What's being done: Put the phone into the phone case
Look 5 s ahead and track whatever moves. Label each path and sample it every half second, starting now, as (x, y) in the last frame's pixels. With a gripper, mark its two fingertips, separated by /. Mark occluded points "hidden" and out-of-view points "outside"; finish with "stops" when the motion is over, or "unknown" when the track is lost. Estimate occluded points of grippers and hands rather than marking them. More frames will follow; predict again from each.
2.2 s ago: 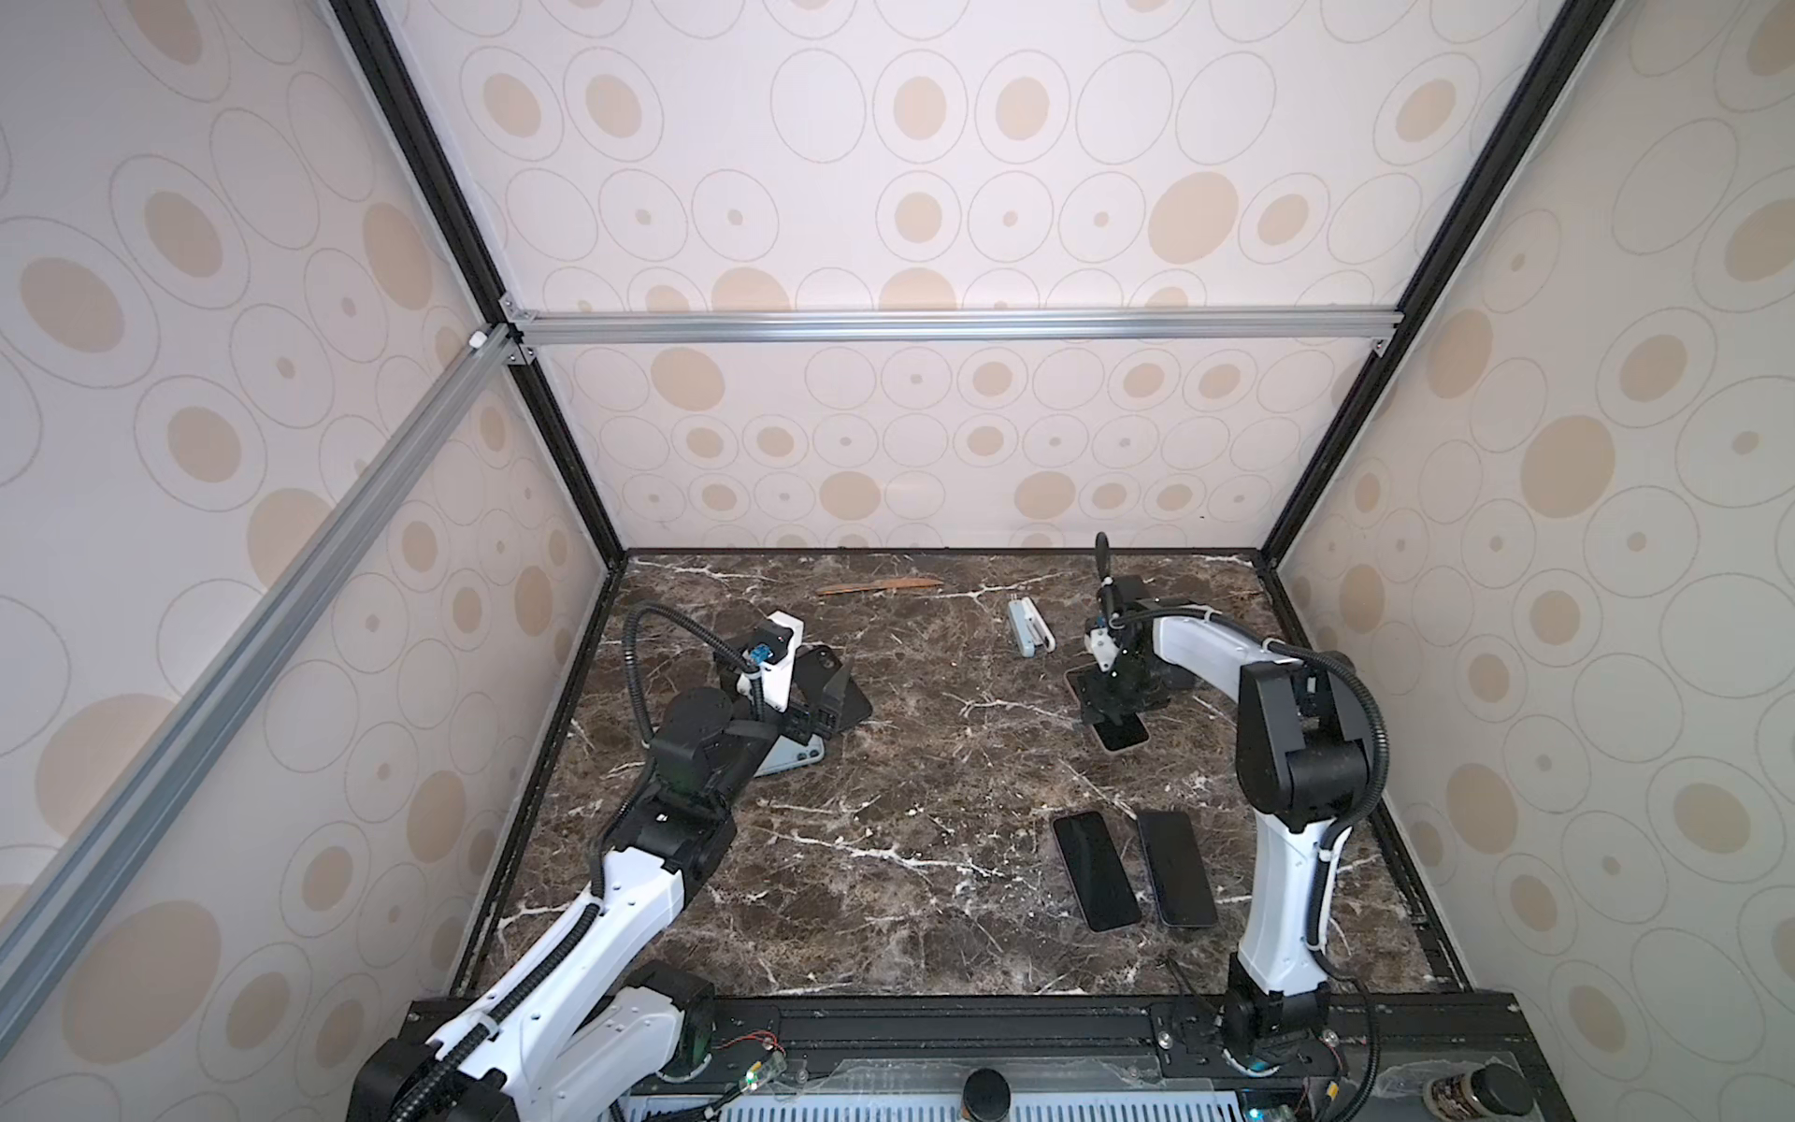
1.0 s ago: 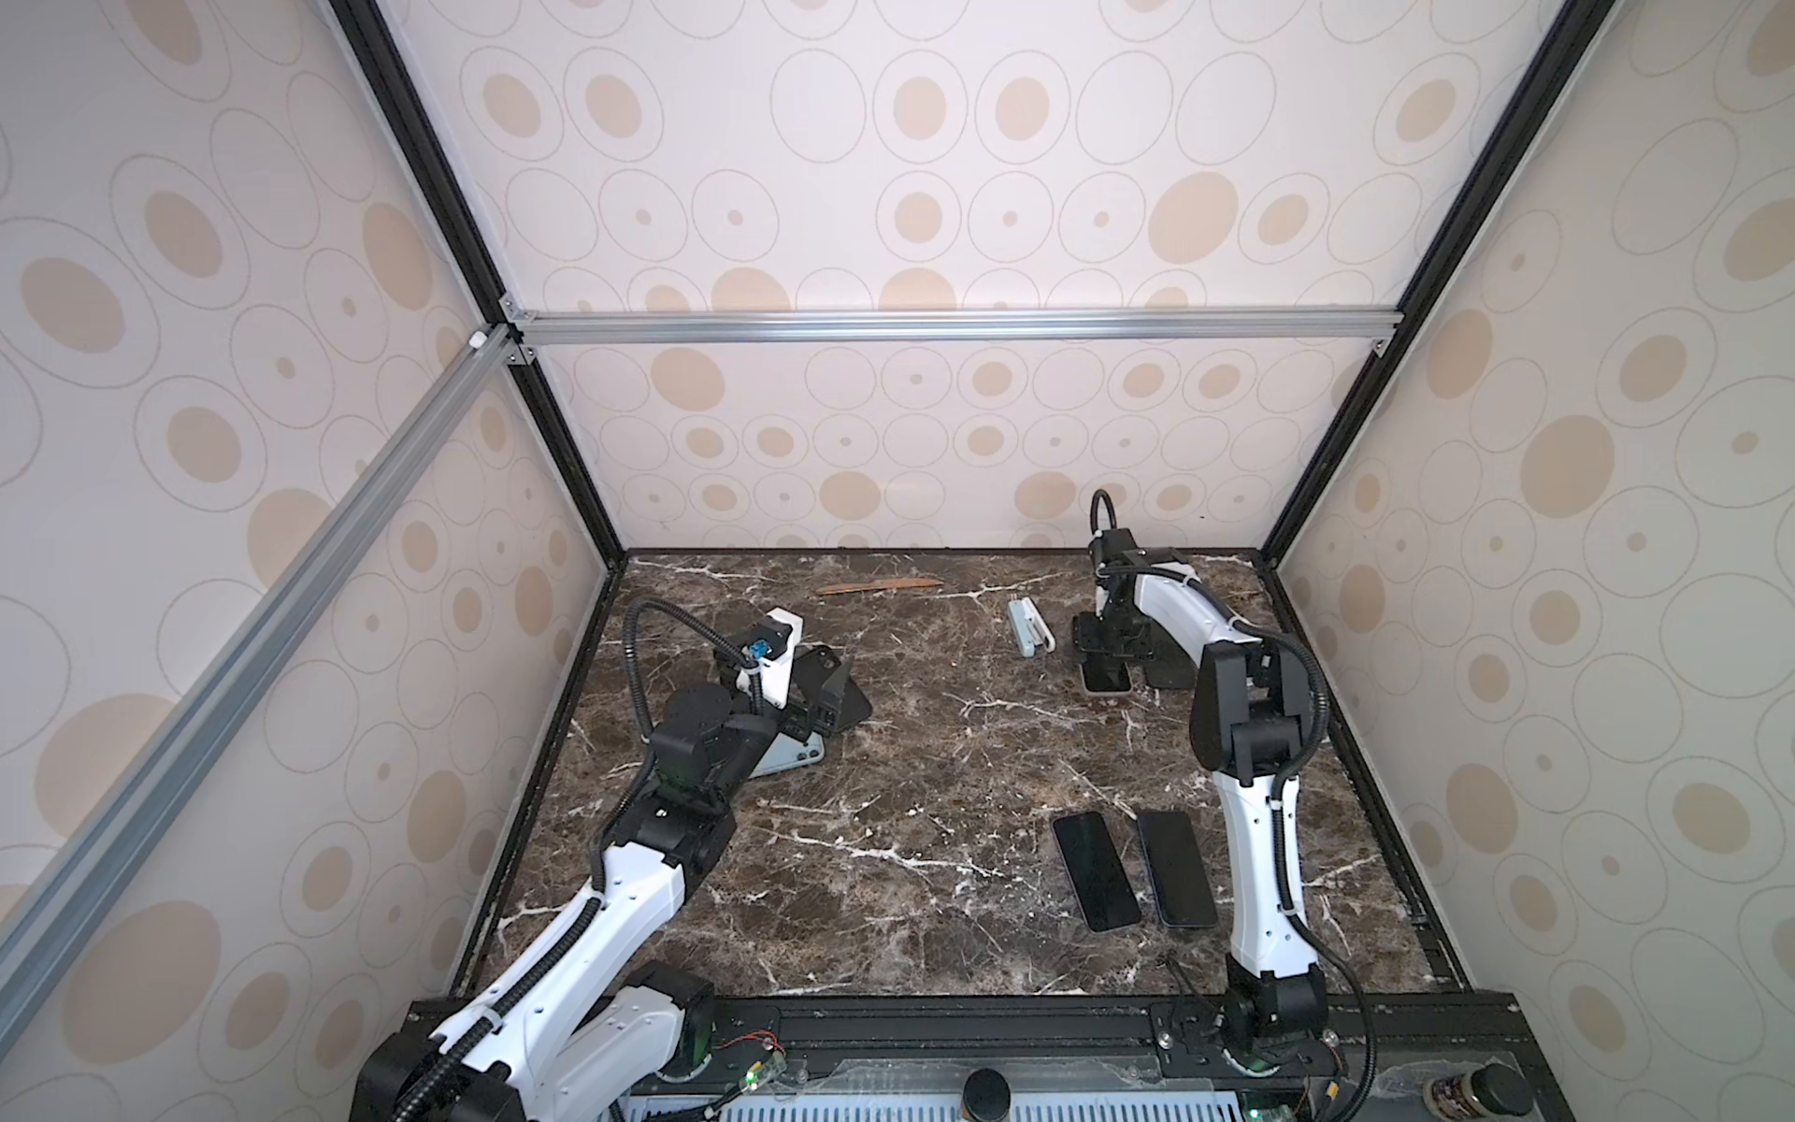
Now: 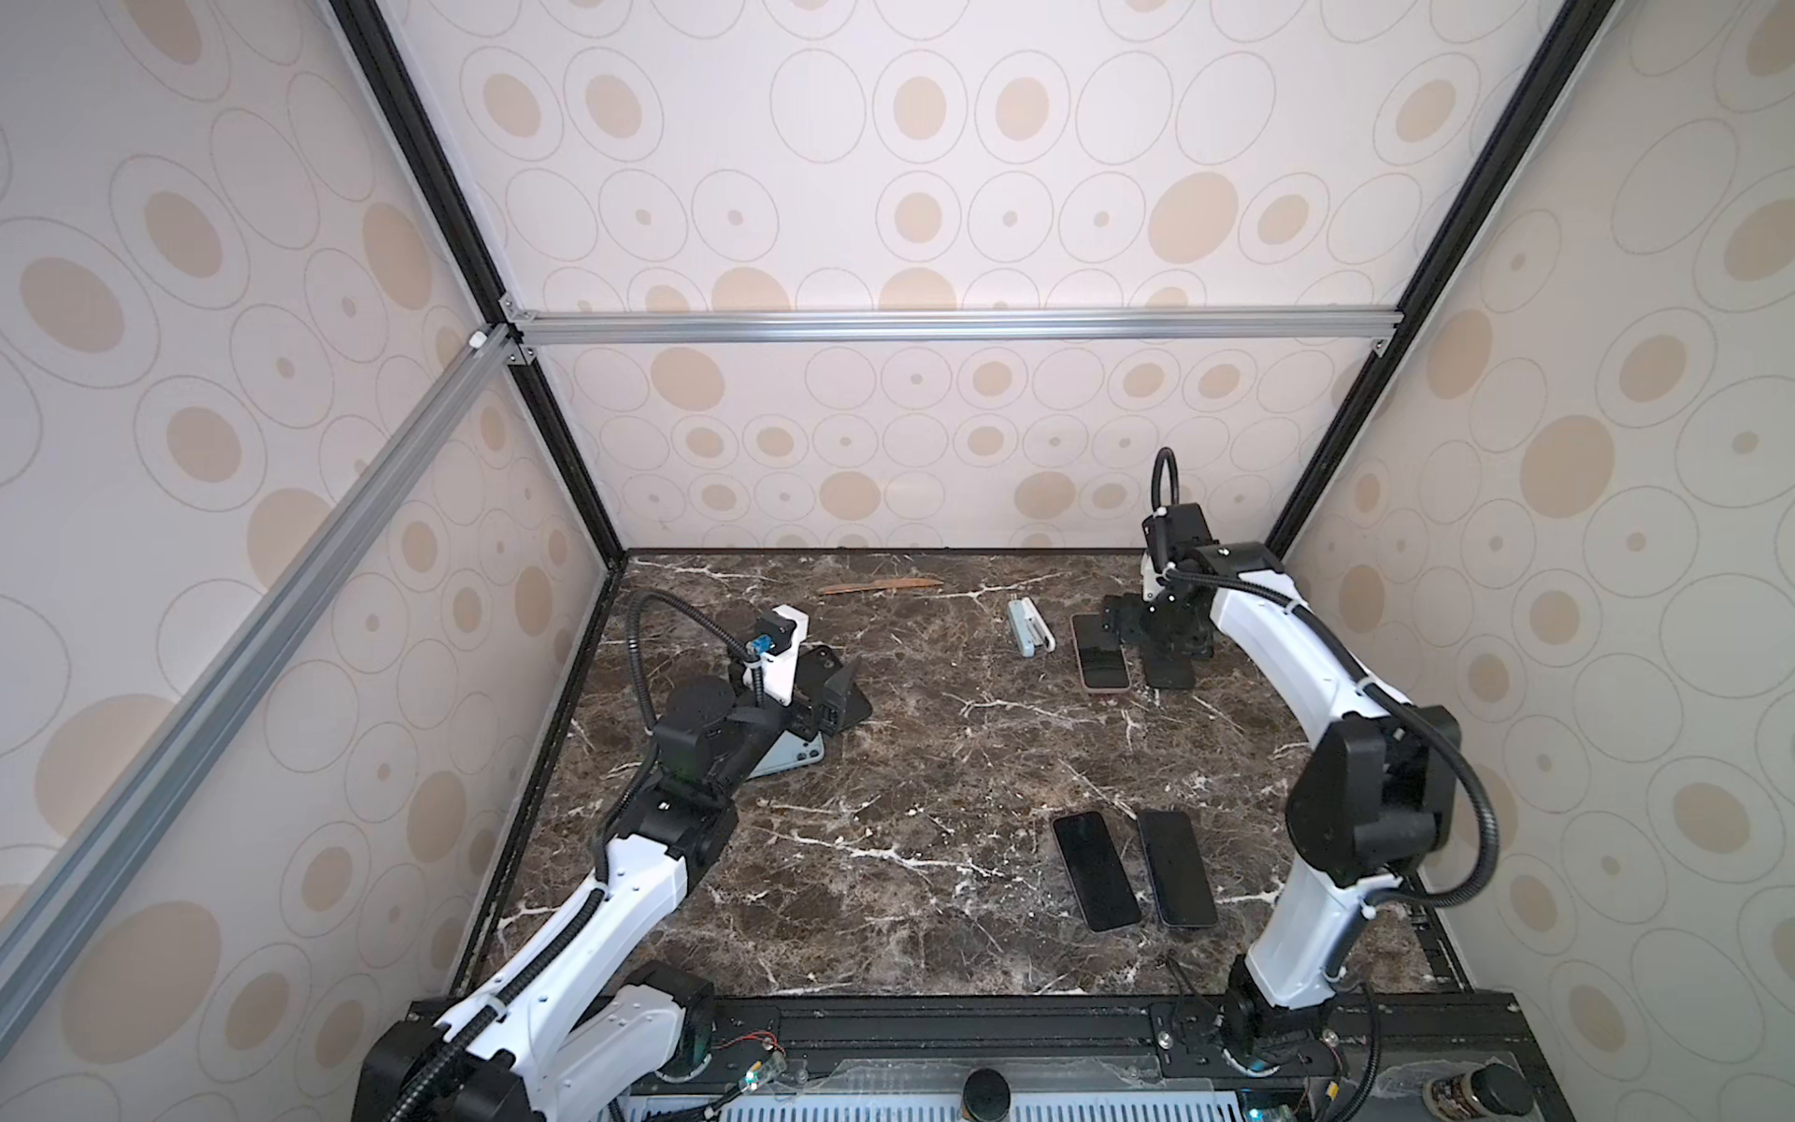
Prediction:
black phone: (1094, 870) (1094, 870) (1094, 870) (1094, 870) (1069, 827) (1031, 763) (1023, 743) (1012, 701) (968, 550) stops
robot's left gripper: (795, 627)/(857, 657) (883, 667)/(931, 712) (908, 693)/(951, 740) (897, 683)/(944, 727) (895, 667)/(946, 704) (952, 651)/(994, 666) (983, 699)/(992, 700) (982, 666)/(984, 666) (918, 551)/(919, 552) stops
robot's right gripper: (1103, 640)/(1168, 649) (1062, 797)/(1130, 794) (1069, 886)/(1142, 884) (1072, 887)/(1124, 883) (1058, 873)/(1105, 861) (1016, 779)/(1058, 755) (999, 756)/(1038, 725) (989, 723)/(1047, 678) (1058, 570)/(1084, 557) (1036, 523)/(1034, 514) (1023, 536)/(1021, 533)

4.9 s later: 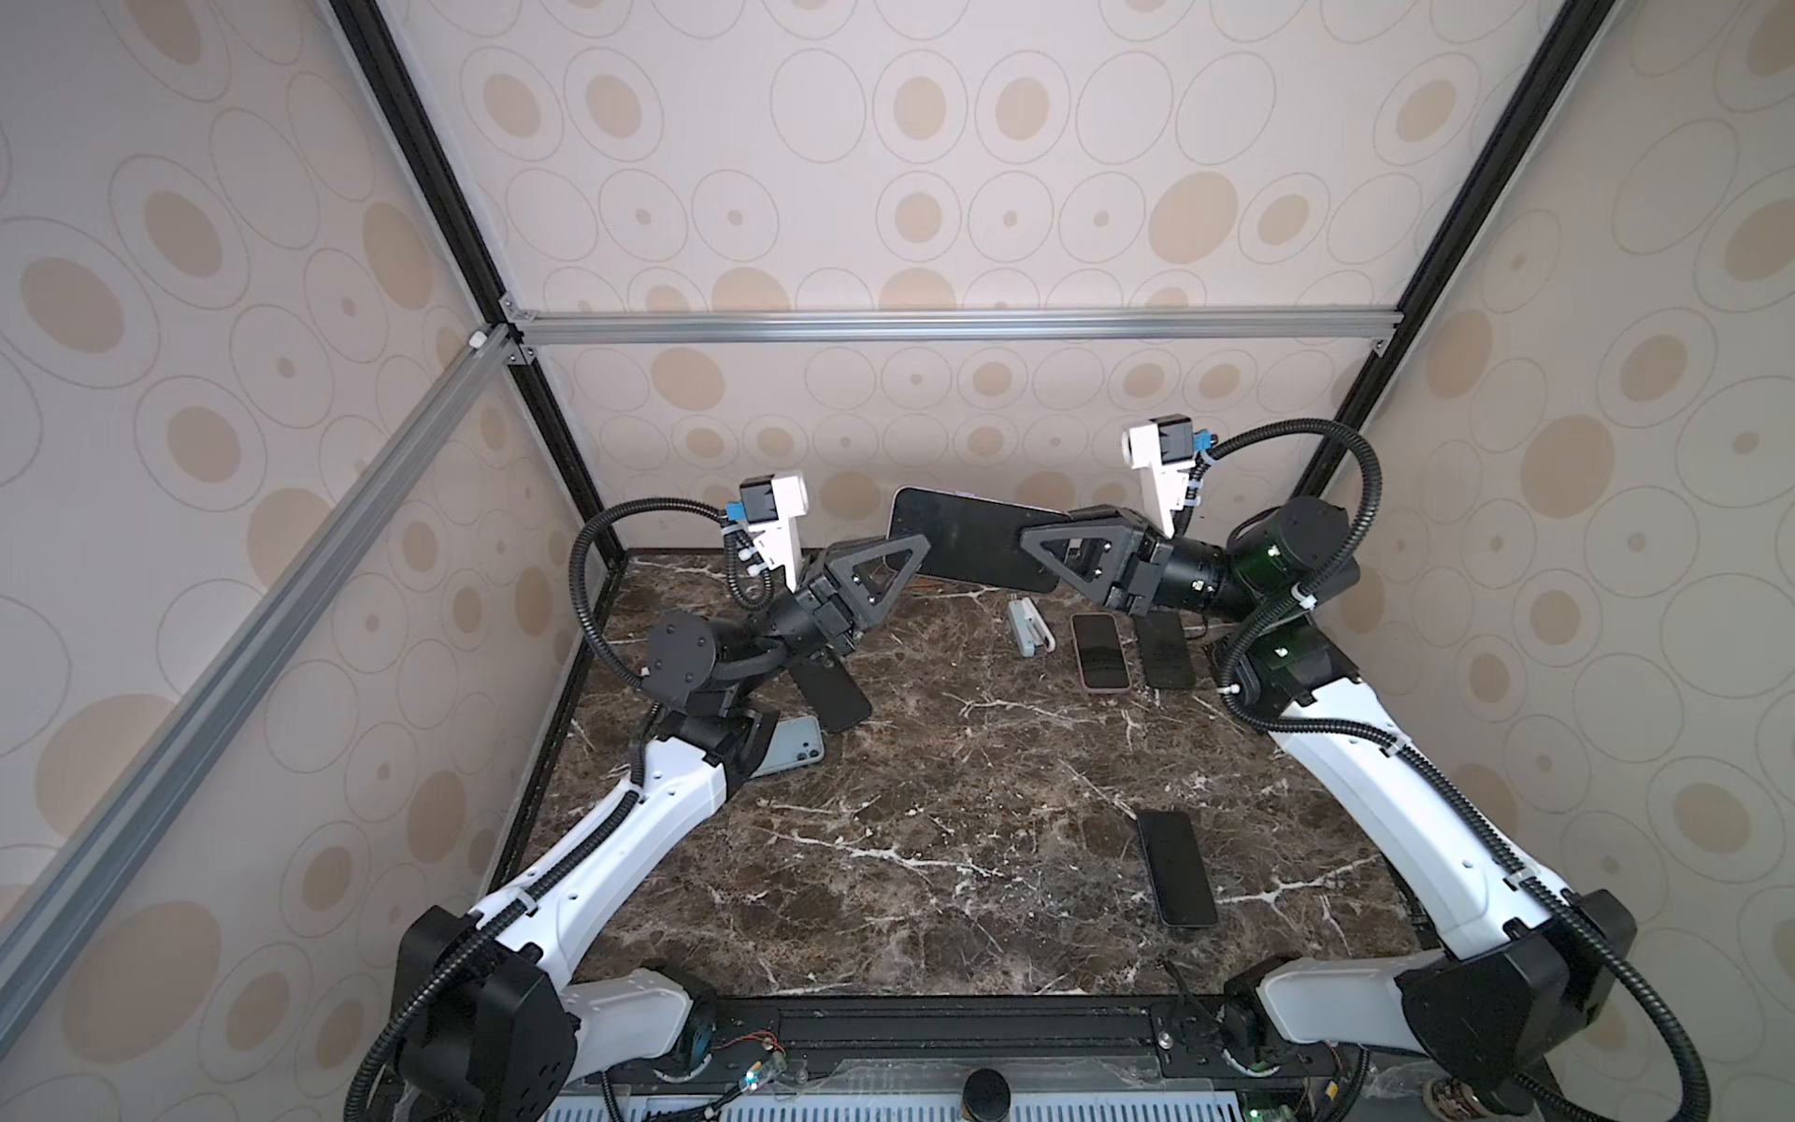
black phone: (976, 539) (970, 553) (1032, 568) (1065, 581) (1071, 591) (1081, 599) (1087, 629) (1001, 715) (957, 749) (959, 762) (961, 774)
black phone case: (827, 690) (827, 690) (839, 703) (841, 713) (845, 718) (908, 745) (915, 751) (912, 752) (917, 756) (931, 762) (945, 767)
robot's left gripper: (922, 542)/(922, 543) (889, 526)/(907, 545) (855, 636)/(898, 638) (848, 708)/(881, 709) (868, 716)/(891, 717) (973, 754)/(998, 746) (951, 690)/(976, 677) (864, 723)/(889, 716) (875, 748)/(899, 741) (898, 779)/(924, 773) (904, 775)/(927, 767)
robot's right gripper: (1026, 536)/(1022, 529) (1015, 544)/(1014, 543) (1066, 559)/(1068, 559) (1089, 568)/(1092, 568) (1089, 583)/(1091, 582) (1100, 587)/(1102, 587) (1112, 612)/(1114, 612) (980, 725)/(983, 726) (970, 736)/(972, 737) (1002, 747)/(1005, 748) (990, 756)/(992, 758)

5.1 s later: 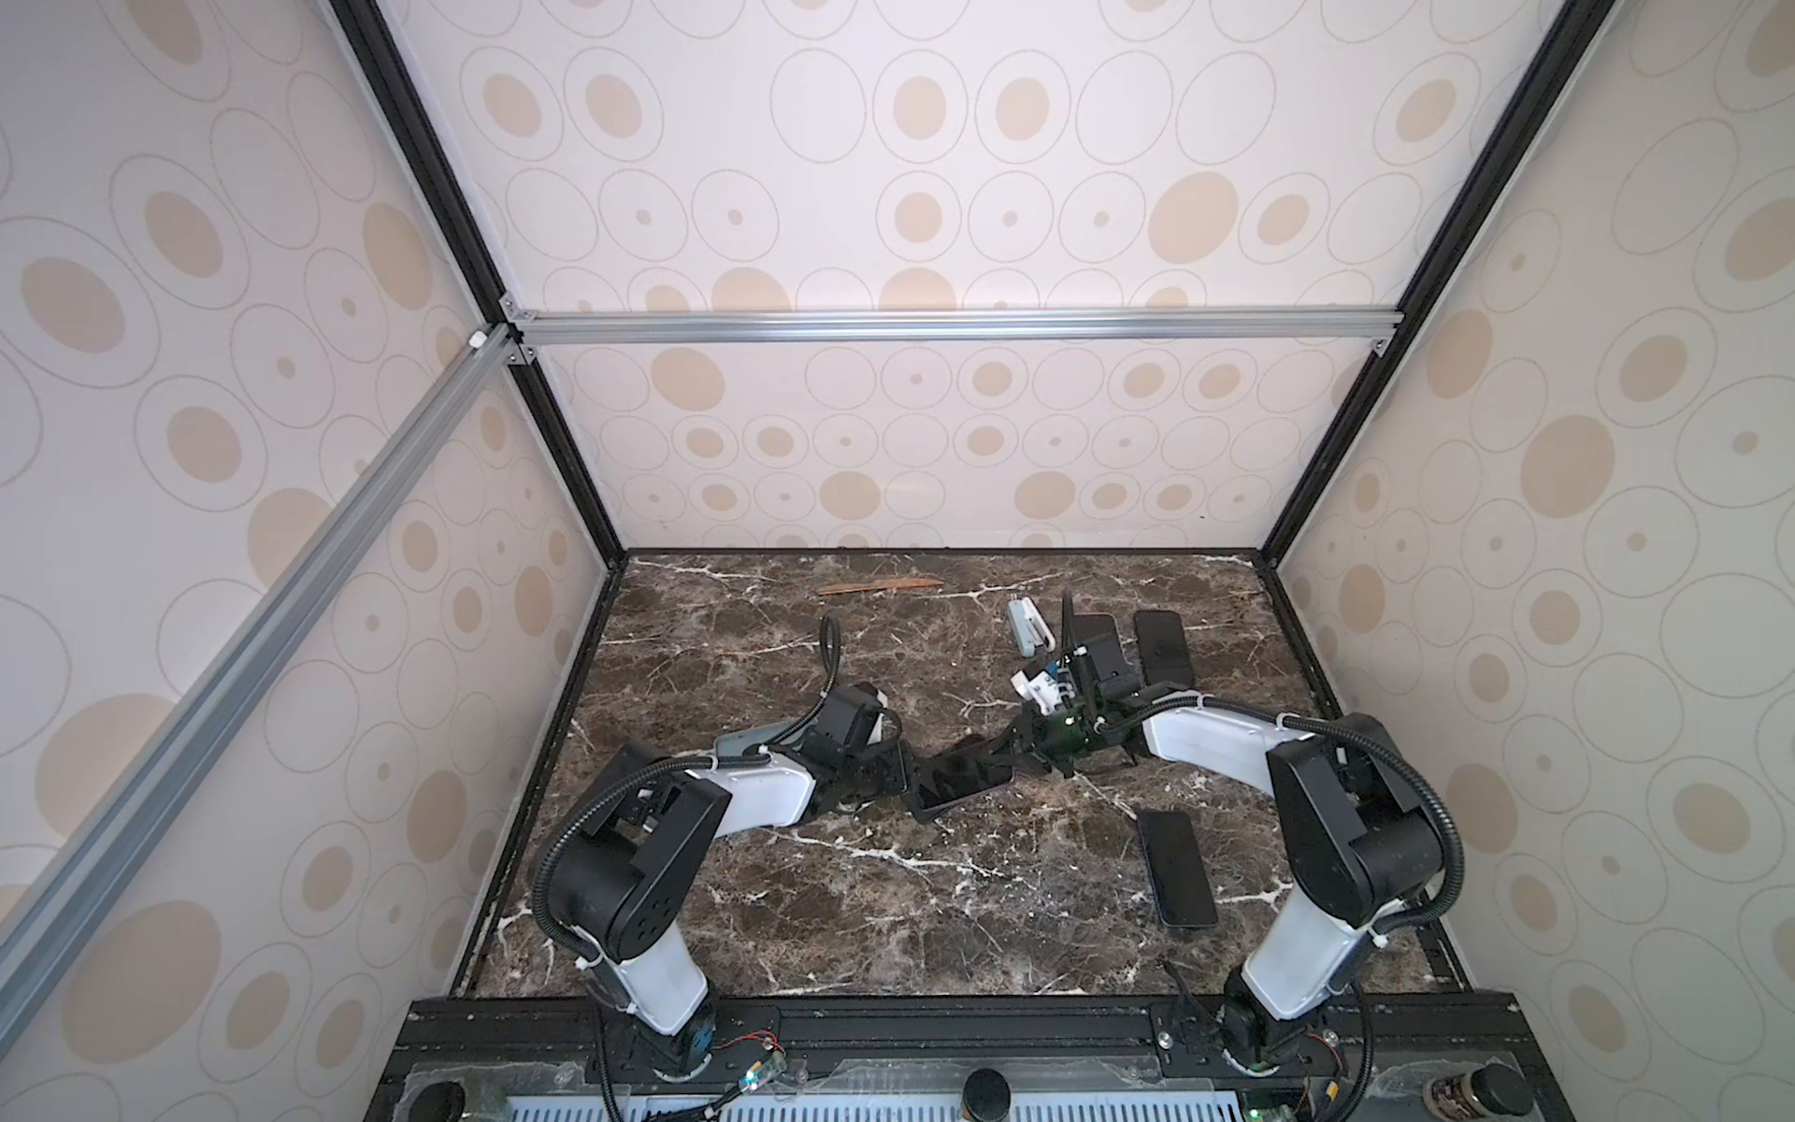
black phone case: (948, 769) (952, 768) (958, 775) (962, 782) (962, 786) (965, 791) (975, 798) stops
robot's left gripper: (905, 775)/(928, 767) (887, 799)/(906, 791) (910, 799)/(916, 796) (919, 783)/(927, 779) (918, 783)/(927, 778) (914, 784)/(924, 780) (914, 788)/(923, 786) (918, 794)/(927, 792) (935, 797)/(945, 795) stops
robot's right gripper: (985, 758)/(986, 760) (989, 762)/(992, 763) (993, 762)/(995, 763) (987, 764)/(989, 765) (987, 776)/(989, 777) (986, 775)/(990, 777) (1004, 783)/(1020, 790) (1026, 793)/(1049, 799) (1041, 823)/(1052, 827) (1037, 823)/(1042, 825) (1036, 831)/(1036, 831)

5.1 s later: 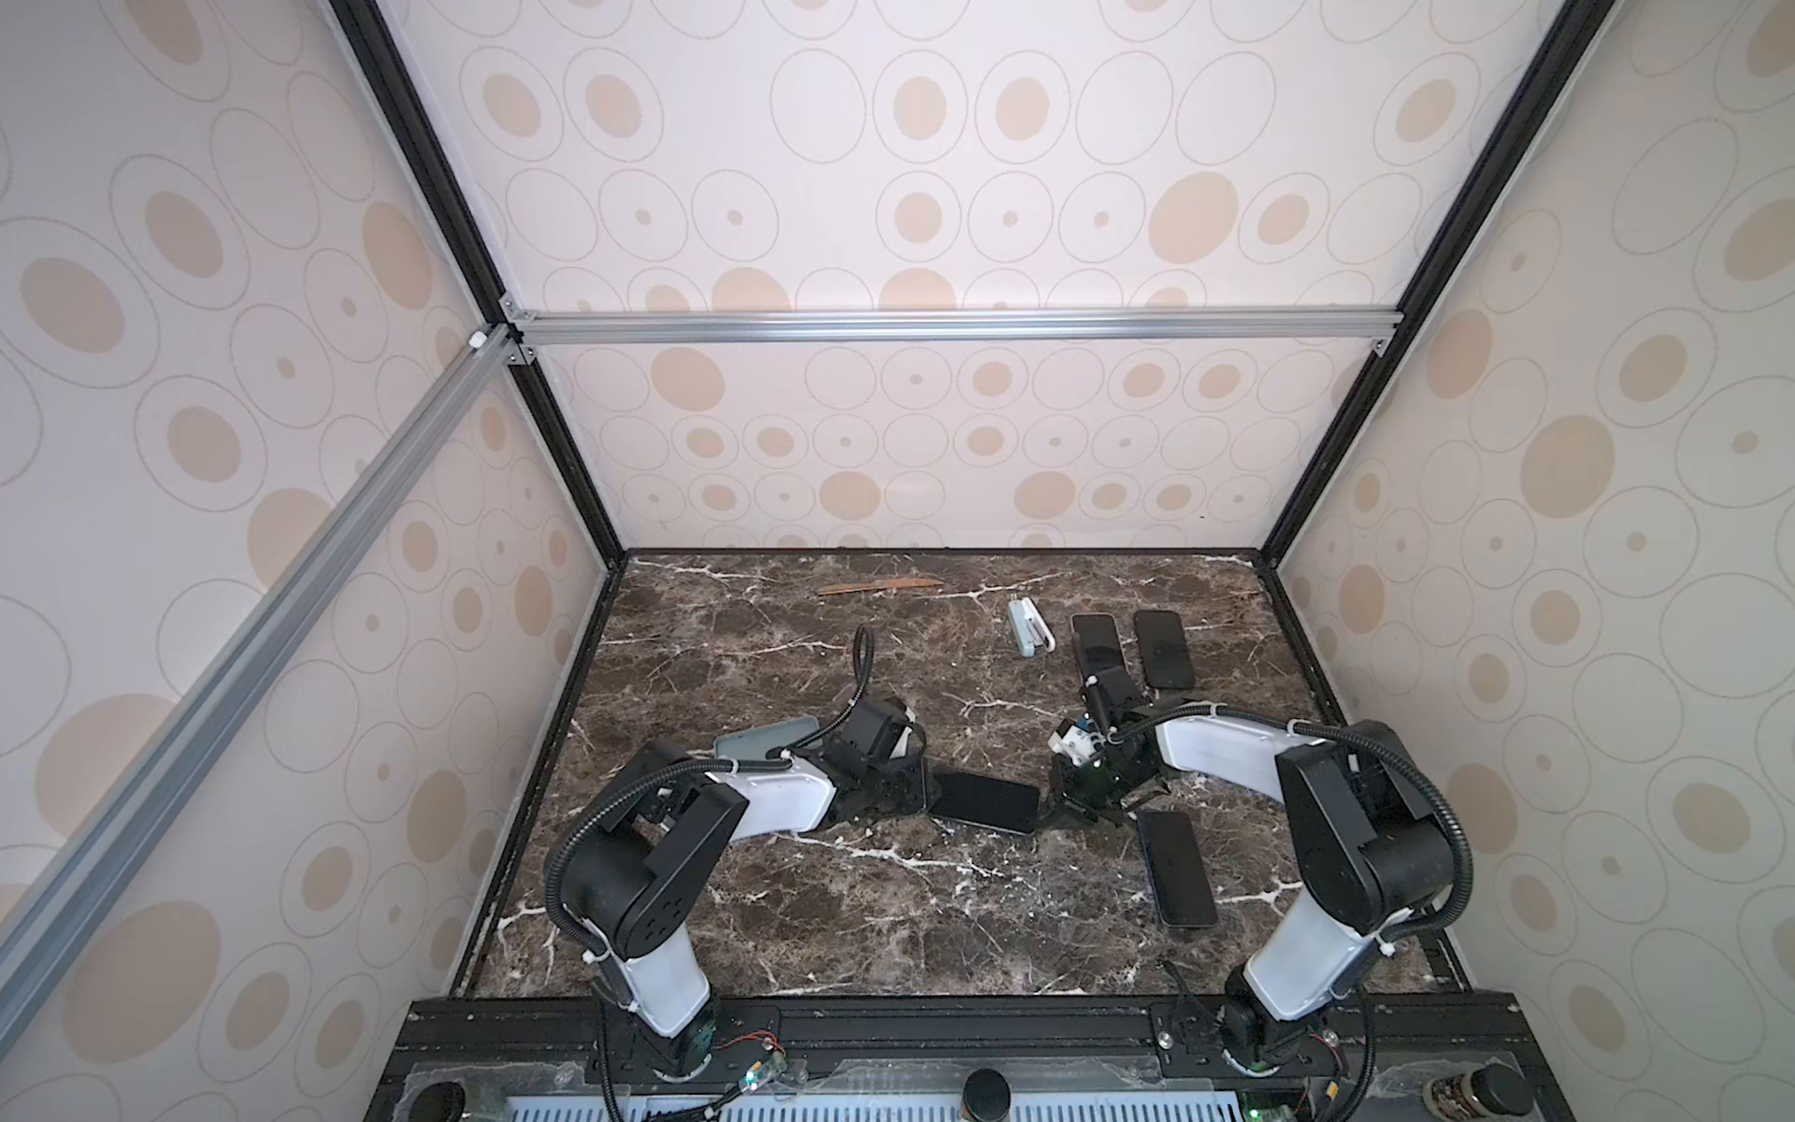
robot's left gripper: (934, 797)/(943, 794) (926, 795)/(936, 793) (919, 801)/(928, 799) (909, 823)/(920, 821) (891, 804)/(910, 801) (902, 801)/(920, 797) (906, 806)/(924, 802) (910, 811)/(923, 808) (911, 810)/(923, 808) (909, 808)/(921, 806) (856, 705)/(885, 702)
robot's right gripper: (1036, 831)/(1036, 831) (1027, 836)/(1027, 836) (1022, 838)/(1022, 838) (1019, 829)/(1020, 830) (1042, 818)/(1056, 820) (1027, 802)/(1042, 803) (1010, 793)/(1019, 794) (1014, 800)/(1016, 800) (1016, 806)/(1016, 806) (1013, 802)/(1014, 802) (963, 760)/(988, 740)

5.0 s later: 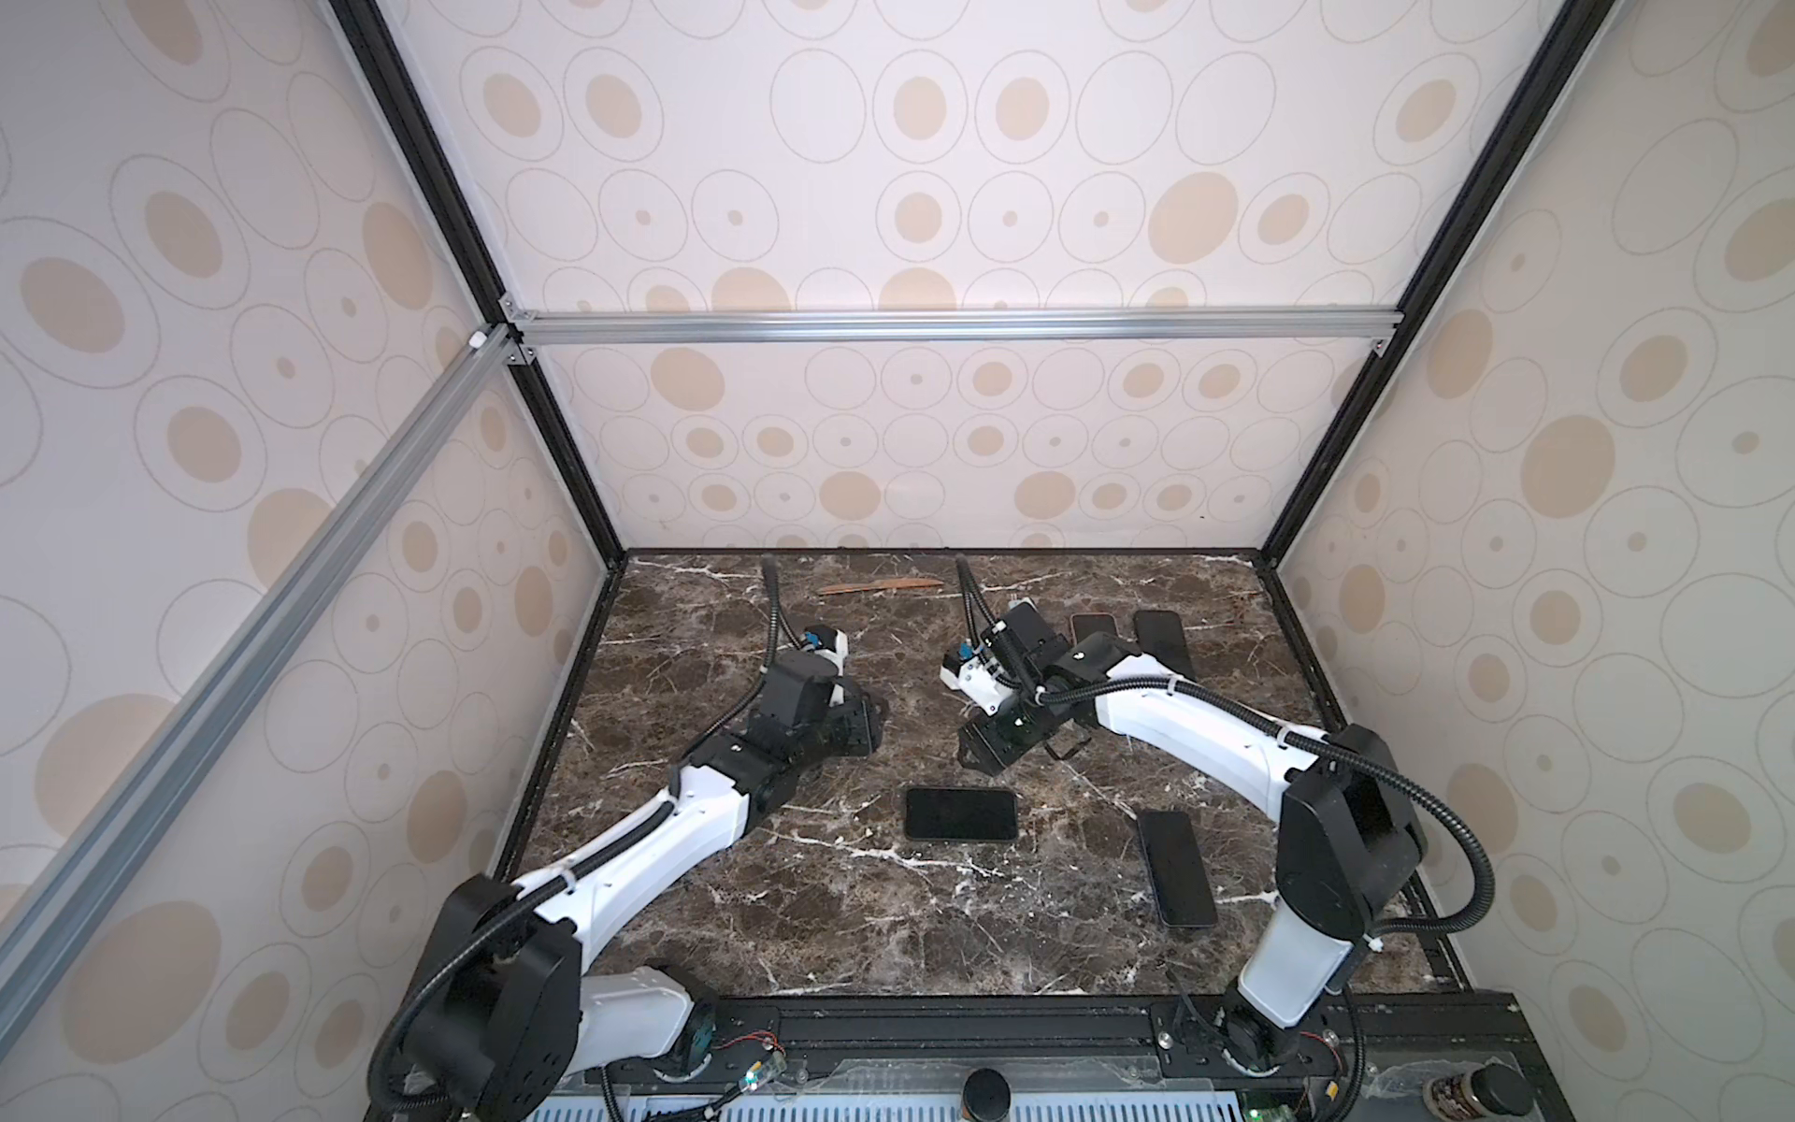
black phone: (959, 813) (959, 813) (959, 814) (959, 817) (959, 820) (958, 823) (955, 826) (954, 814) (954, 768) (954, 683) (954, 659)
black phone case: (959, 813) (959, 813) (959, 814) (959, 817) (959, 820) (958, 823) (955, 826) (954, 814) (954, 768) (954, 683) (954, 659)
robot's left gripper: (856, 705)/(885, 702) (763, 677)/(833, 688) (768, 672)/(839, 684) (769, 672)/(840, 685) (768, 672)/(839, 685) (767, 669)/(837, 681) (766, 665)/(836, 677) (757, 664)/(827, 673) stops
robot's right gripper: (963, 760)/(988, 740) (974, 821)/(995, 767) (968, 832)/(986, 773) (968, 843)/(985, 783) (969, 858)/(983, 796) (974, 859)/(991, 795) (977, 862)/(993, 801) (976, 859)/(994, 811) (960, 802)/(992, 769) (943, 701)/(985, 688) (935, 679)/(992, 666)

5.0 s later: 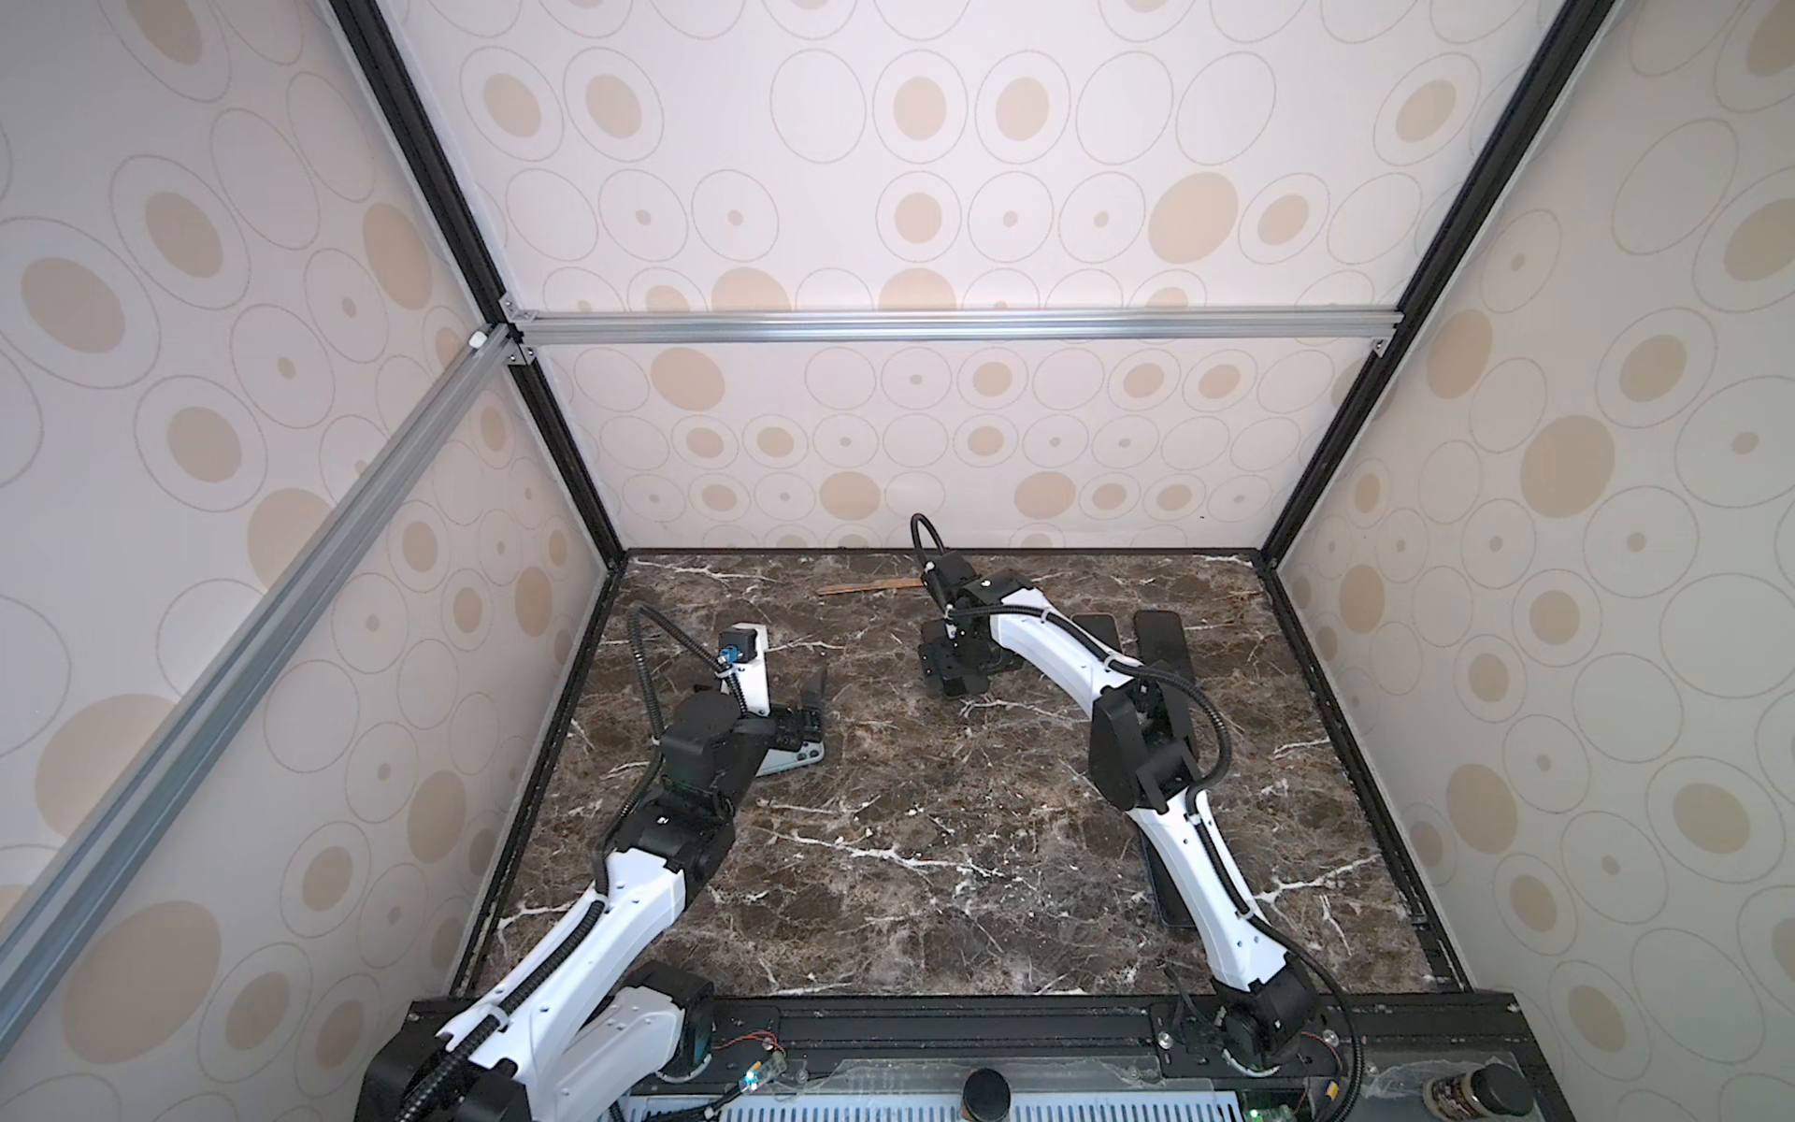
dark grey phone: (1175, 867) (1175, 867) (1175, 867) (1175, 867) (1175, 867) (1175, 867) (1175, 867) (1175, 865) (1176, 865) (1178, 867) (1099, 830)
robot's left gripper: (751, 661)/(821, 666) (760, 661)/(824, 667) (836, 666)/(889, 686) (947, 694)/(985, 745) (949, 707)/(987, 764) (943, 709)/(982, 765) (937, 700)/(978, 757) (929, 691)/(972, 747) (924, 686)/(969, 742) (920, 683)/(967, 739) (910, 680)/(962, 729)
robot's right gripper: (935, 679)/(992, 666) (984, 654)/(1050, 641) (1095, 767)/(1173, 768) (1172, 848)/(1253, 879) (1164, 874)/(1236, 920) (1140, 877)/(1210, 917) (1143, 874)/(1215, 911) (1148, 871)/(1221, 905) (1142, 877)/(1200, 903) (1142, 878)/(1196, 900) (1079, 847)/(1127, 852)

